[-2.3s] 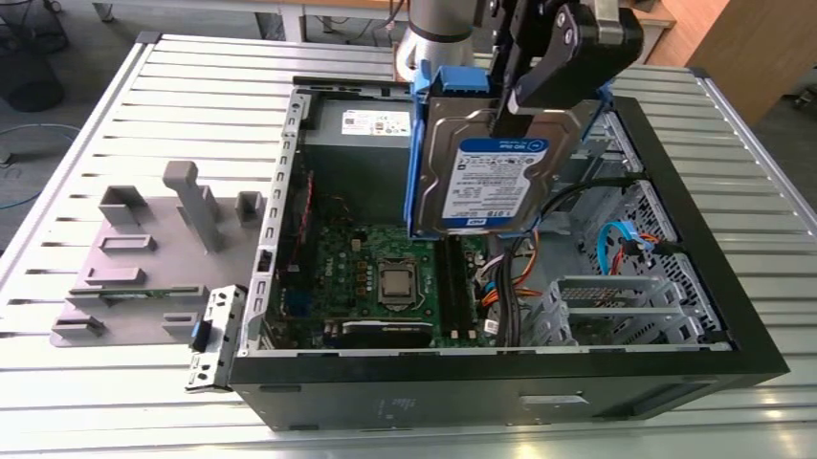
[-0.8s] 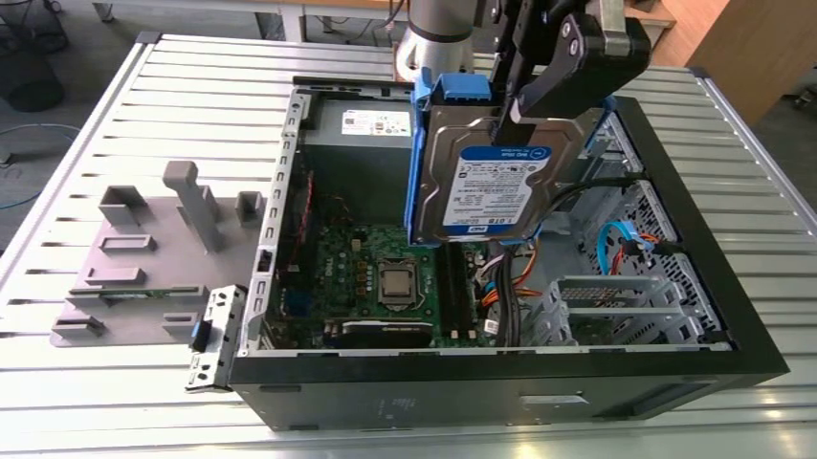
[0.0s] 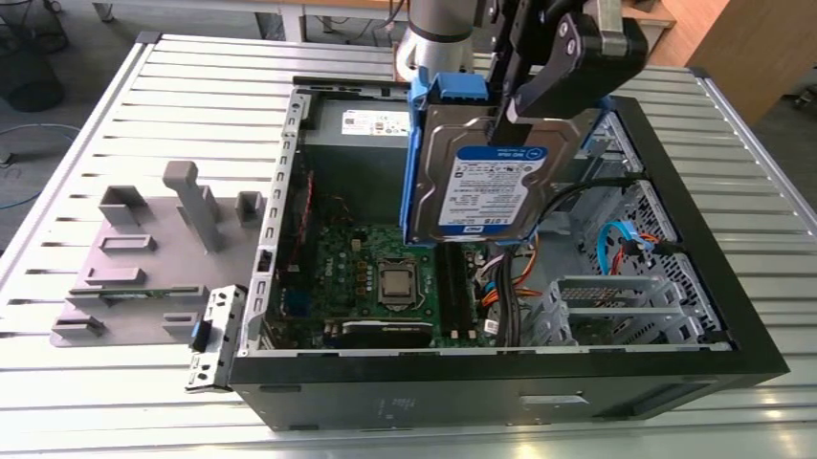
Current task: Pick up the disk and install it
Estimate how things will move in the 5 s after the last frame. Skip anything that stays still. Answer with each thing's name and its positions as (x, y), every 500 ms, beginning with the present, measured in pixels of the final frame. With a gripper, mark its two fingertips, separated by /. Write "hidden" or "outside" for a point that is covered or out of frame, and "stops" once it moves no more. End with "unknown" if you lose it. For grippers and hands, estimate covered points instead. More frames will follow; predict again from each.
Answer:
hard disk in blue caddy: (490, 171) (488, 171) (486, 170) (483, 169) (481, 168) (487, 169) (493, 170) (498, 170) (504, 171) (521, 171) (535, 171)
gripper: (497, 111)/(505, 140) (496, 111)/(503, 139) (493, 111)/(500, 139) (492, 111)/(499, 139) (487, 110)/(494, 139) (487, 110)/(494, 139) (488, 111)/(495, 139) (496, 111)/(503, 139) (511, 111)/(519, 140) (527, 112)/(536, 140) (542, 112)/(551, 141)

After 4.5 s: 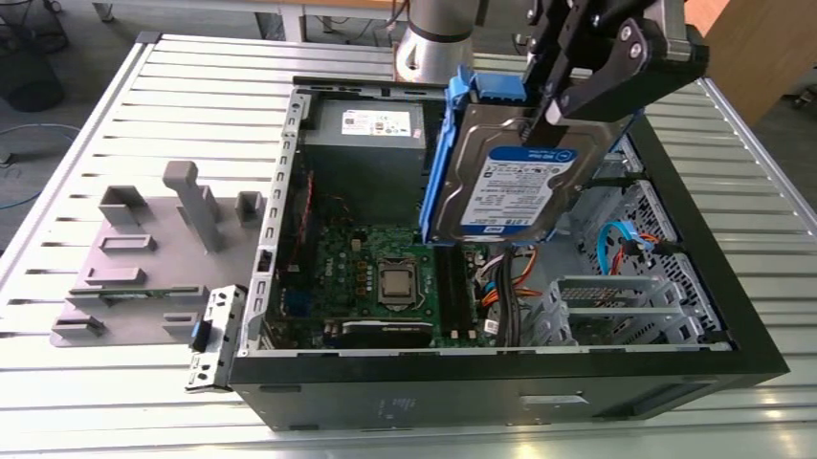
hard disk in blue caddy: (521, 171) (535, 171) (551, 171) (568, 171) (585, 172) (590, 172) (591, 173) (592, 174) (594, 178) stops
gripper: (527, 112)/(536, 140) (542, 112)/(551, 141) (558, 113)/(568, 141) (576, 114)/(588, 142) (595, 114)/(607, 142) (602, 115)/(615, 143) (603, 115)/(615, 143) (604, 117)/(616, 145) (605, 120)/(618, 148) stops

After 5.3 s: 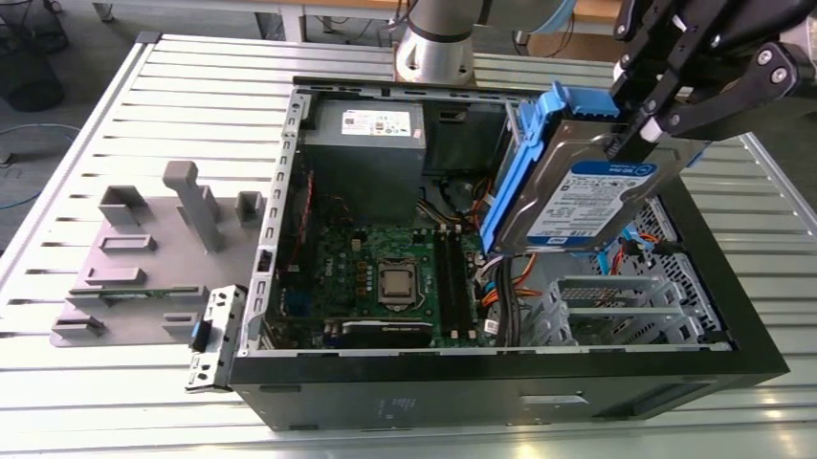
hard disk in blue caddy: (596, 182) (598, 189) (600, 194) (601, 198) (603, 199) (603, 199) (606, 200) (611, 201) (612, 207) (613, 212) (615, 217)
gripper: (608, 124)/(621, 153) (610, 130)/(624, 160) (613, 136)/(627, 166) (615, 140)/(629, 171) (616, 141)/(630, 172) (616, 141)/(630, 172) (619, 141)/(634, 172) (625, 142)/(640, 173) (627, 146)/(641, 177) (628, 153)/(643, 185) (629, 159)/(644, 192)

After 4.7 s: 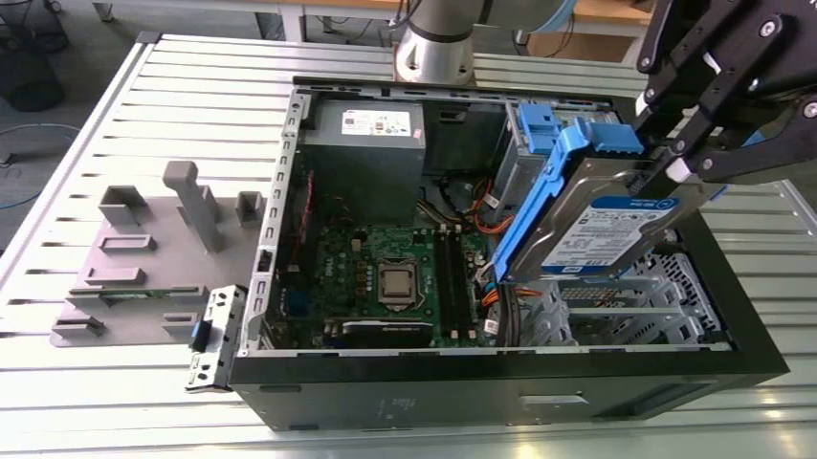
hard disk in blue caddy: (614, 214) (615, 218) (620, 222) (628, 225) (639, 228) (647, 230) (656, 233) (664, 235) (672, 237) (679, 239) (683, 241)
gripper: (629, 156)/(644, 188) (629, 162)/(644, 194) (632, 166)/(647, 199) (642, 169)/(657, 201) (655, 172)/(671, 204) (666, 175)/(682, 207) (675, 178)/(692, 210) (686, 181)/(703, 212) (694, 183)/(712, 215) (702, 186)/(720, 217) (708, 188)/(726, 219)

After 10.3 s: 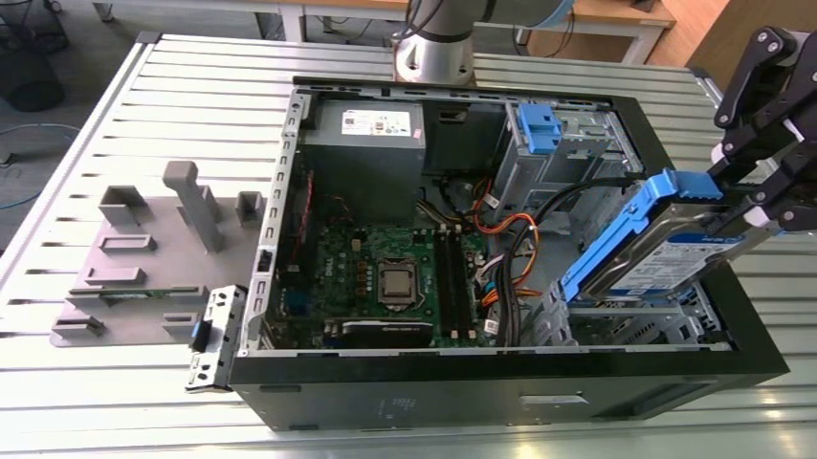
hard disk in blue caddy: (678, 246) (676, 247) (675, 248) (674, 249) (671, 251) (664, 258) (658, 265) (652, 272) (649, 275) (645, 278) (641, 282)
gripper: (703, 196)/(719, 226) (702, 196)/(718, 226) (698, 200)/(714, 230) (697, 201)/(713, 231) (695, 203)/(710, 233) (688, 210)/(702, 240) (680, 218)/(694, 247) (673, 225)/(687, 254) (667, 232)/(680, 261) (660, 240)/(672, 268) (656, 244)/(668, 272)

